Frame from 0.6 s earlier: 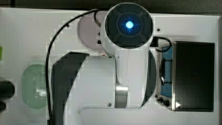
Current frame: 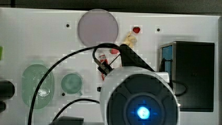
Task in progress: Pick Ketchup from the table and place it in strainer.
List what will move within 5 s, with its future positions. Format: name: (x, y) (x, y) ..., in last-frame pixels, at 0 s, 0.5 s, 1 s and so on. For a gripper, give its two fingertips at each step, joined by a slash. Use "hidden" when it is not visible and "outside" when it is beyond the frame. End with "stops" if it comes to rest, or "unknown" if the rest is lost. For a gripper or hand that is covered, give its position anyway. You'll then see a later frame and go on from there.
red ketchup bottle: (104, 67) hidden hidden hidden hidden (107, 68) (107, 66) (102, 62) (81, 61) (47, 74) (35, 83)
gripper: (128, 89)/(109, 70) (120, 79)/(102, 68) (116, 76)/(98, 75) (116, 73)/(99, 74) (115, 76)/(100, 78) (115, 77)/(101, 79) (112, 78)/(102, 79) (111, 77)/(100, 79) (84, 72)/(70, 74) (47, 88)/(31, 89) (32, 96)/(18, 96)

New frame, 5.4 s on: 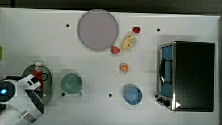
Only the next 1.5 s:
gripper: (38, 94)/(21, 93) (43, 88)/(25, 86) (55, 73)/(36, 68) (108, 75)/(92, 60)

